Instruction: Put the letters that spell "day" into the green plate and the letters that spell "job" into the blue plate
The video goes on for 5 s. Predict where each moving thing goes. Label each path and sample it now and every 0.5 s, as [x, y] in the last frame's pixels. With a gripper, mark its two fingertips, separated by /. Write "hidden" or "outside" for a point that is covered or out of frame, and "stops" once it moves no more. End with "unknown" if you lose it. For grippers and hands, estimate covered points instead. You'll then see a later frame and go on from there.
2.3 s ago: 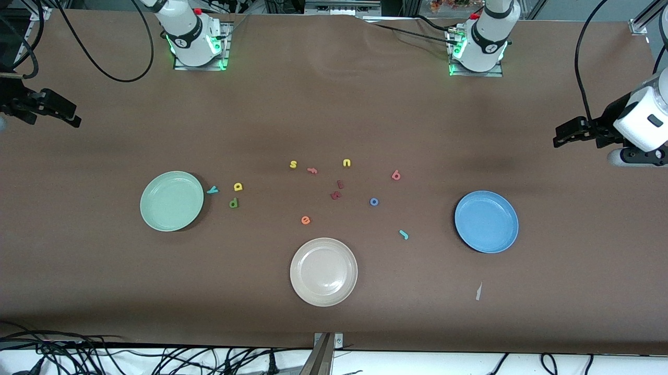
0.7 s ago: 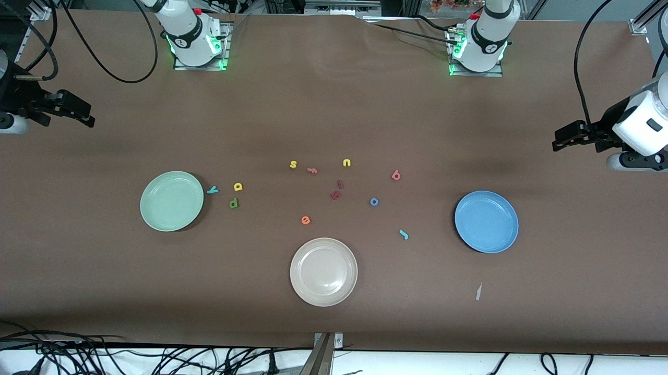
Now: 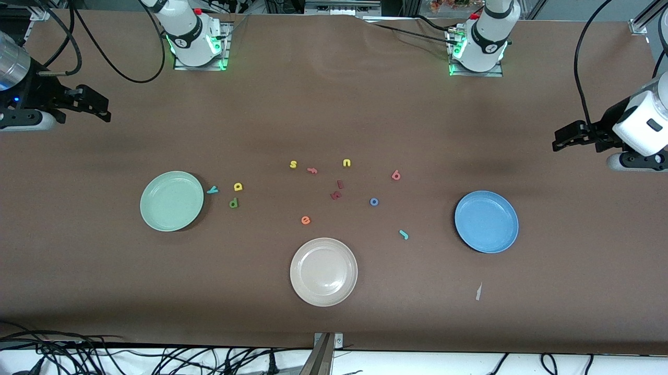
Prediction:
robot's left gripper: [554, 145]/[594, 145] [554, 145]/[594, 145] [555, 147]/[596, 147] [556, 150]/[597, 150] [556, 150]/[596, 150] [555, 150]/[596, 150] [555, 150]/[596, 150] [538, 151]/[578, 153] [483, 161]/[521, 169] [430, 200]/[461, 202] [404, 221]/[431, 213]
robot's right gripper: [66, 120]/[107, 118] [66, 118]/[108, 117] [58, 118]/[99, 118] [58, 118]/[99, 118] [58, 118]/[99, 118] [58, 118]/[99, 118] [58, 118]/[99, 118] [58, 118]/[99, 118] [62, 119]/[103, 119] [83, 140]/[120, 142] [136, 163]/[166, 171]

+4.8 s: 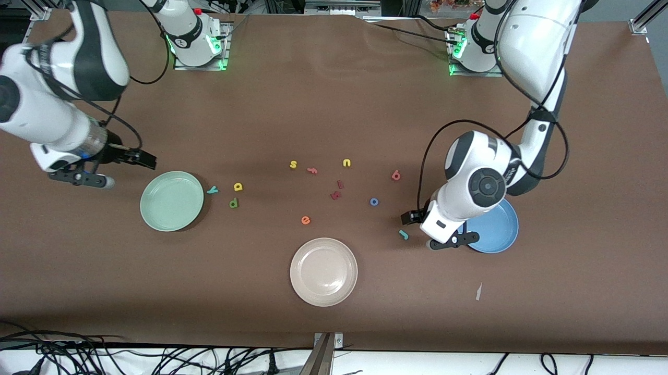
teal letter y: [213, 190] [213, 190] [213, 190] [213, 190] [213, 190] [213, 190] [210, 188] [204, 187] [176, 188] [176, 191] hidden
robot's left gripper: [409, 217]/[438, 211] [401, 227]/[427, 217] [406, 236]/[430, 226] [396, 232]/[417, 223] [399, 231]/[412, 225] [403, 230]/[407, 228] [415, 230]/[419, 229] [453, 221]/[458, 222] [479, 209]/[484, 211] [466, 201]/[489, 213] [423, 184]/[447, 199]
robot's right gripper: [121, 161]/[152, 166] [166, 166]/[186, 184] [193, 172]/[203, 196] [209, 175]/[217, 199] [207, 176]/[214, 199] [212, 181]/[217, 200] [214, 190]/[216, 196] [205, 184]/[207, 191] [175, 184]/[176, 191] [168, 179]/[171, 197] [190, 178]/[191, 204]

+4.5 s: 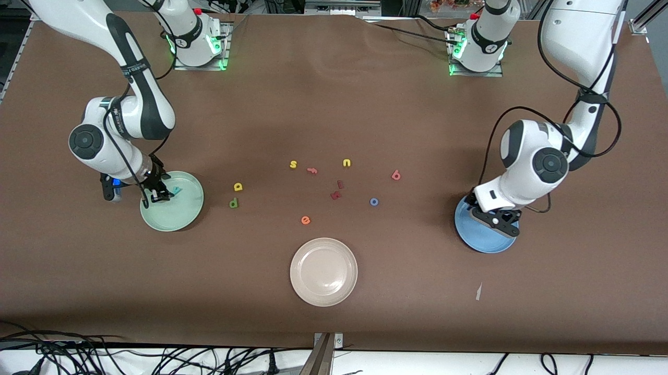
green letter d: [234, 203] [234, 203] [234, 203] [234, 203] [234, 205] [234, 206] [232, 208] [226, 210] [186, 205] [192, 192] hidden
red letter b: [396, 175] hidden hidden hidden hidden hidden hidden hidden hidden hidden [484, 231]
robot's left gripper: [470, 202]/[492, 213] [429, 187]/[453, 202] [382, 163]/[407, 175] [383, 160]/[406, 172] [386, 162]/[404, 173] [392, 169]/[400, 173] [398, 175]/[405, 179] [447, 199]/[454, 204] [479, 208]/[489, 217] [451, 208]/[478, 221] [403, 202]/[431, 205]
robot's right gripper: [168, 180]/[171, 196] [187, 178]/[189, 204] [213, 188]/[214, 214] [225, 196]/[226, 221] [229, 196]/[231, 221] [232, 201]/[233, 218] [232, 207]/[232, 215] [223, 210]/[224, 217] [186, 203]/[185, 211] [185, 188]/[185, 207] [208, 179]/[209, 206]

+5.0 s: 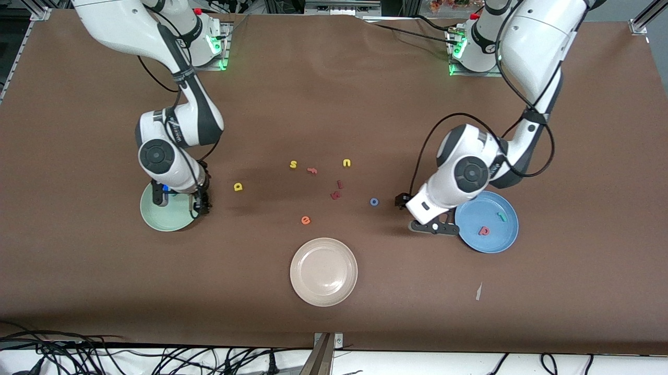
yellow letter a: [238, 186] [238, 186] [238, 186] [238, 187] [238, 189] [230, 193] [183, 197] stops
blue letter o: [374, 201] hidden hidden hidden hidden hidden hidden hidden [463, 225] stops
robot's left gripper: [403, 202]/[431, 205] [372, 196]/[399, 194] [367, 198]/[391, 195] [364, 196]/[385, 194] [368, 197]/[383, 195] [370, 197]/[378, 196] [395, 207]/[403, 208] [451, 216]/[460, 219] [472, 216]/[480, 222] [473, 213]/[493, 227] [510, 223]/[540, 238]
robot's right gripper: [208, 179]/[209, 206] [221, 182]/[222, 208] [230, 179]/[232, 205] [235, 180]/[237, 202] [238, 189]/[237, 197] [233, 194]/[232, 201] [180, 194]/[180, 203] [167, 185]/[166, 204] [122, 169]/[128, 199] [46, 138]/[71, 162] [3, 108]/[43, 118]

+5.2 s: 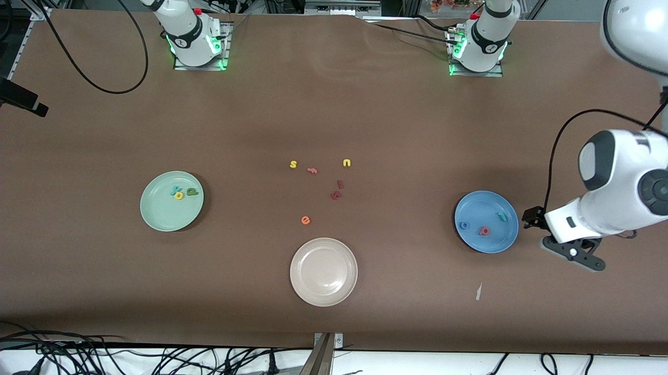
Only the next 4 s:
robot's left gripper: [528, 220]/[561, 235] [535, 211]/[573, 221] [537, 203]/[579, 202] [555, 184]/[595, 178] [553, 166]/[595, 163] [556, 163]/[598, 162] stops
robot's right gripper: [4, 105]/[45, 113] [12, 113]/[52, 121] [13, 117]/[52, 124] [13, 111]/[52, 117] [13, 111]/[53, 117] [38, 115]/[79, 117] [53, 115]/[95, 116] stops

